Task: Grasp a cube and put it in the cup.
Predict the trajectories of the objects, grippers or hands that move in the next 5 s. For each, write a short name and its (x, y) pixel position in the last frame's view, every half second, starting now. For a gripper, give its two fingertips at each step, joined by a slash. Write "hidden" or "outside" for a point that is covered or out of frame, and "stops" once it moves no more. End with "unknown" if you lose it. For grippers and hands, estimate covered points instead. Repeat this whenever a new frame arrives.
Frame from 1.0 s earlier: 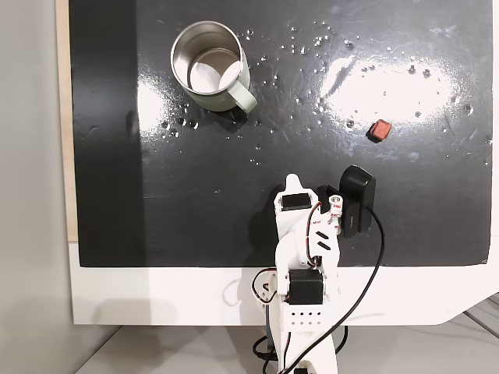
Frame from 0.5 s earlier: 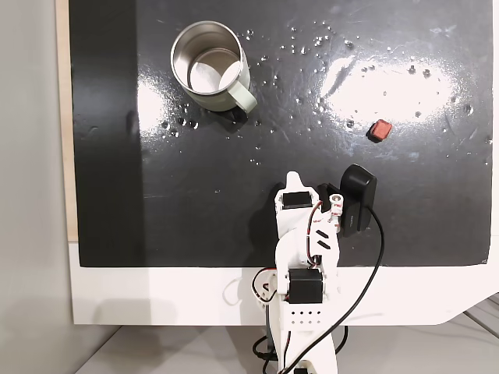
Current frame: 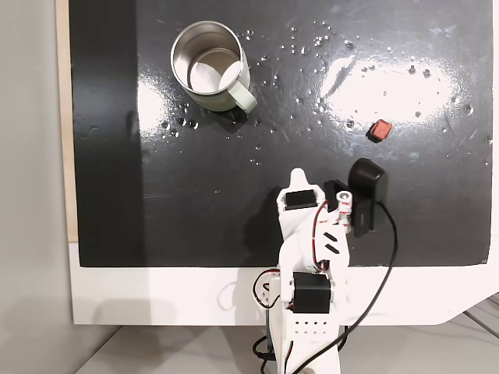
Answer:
gripper: (306, 171)/(306, 171) (347, 155)/(347, 155) (382, 132)/(382, 132) (386, 130)/(387, 129) (384, 144)/(401, 112) (380, 147)/(393, 119) (380, 149)/(390, 123) (374, 150)/(382, 128) (375, 147)/(377, 141) (386, 129)/(389, 122) (372, 118)/(375, 110)

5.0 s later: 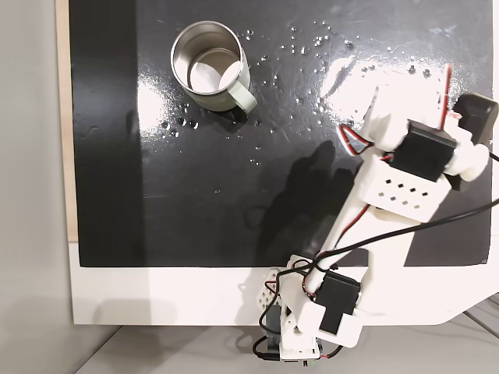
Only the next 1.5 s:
gripper: (372, 118)/(375, 110) (281, 73)/(281, 66) (230, 61)/(228, 54) (202, 65)/(196, 49)

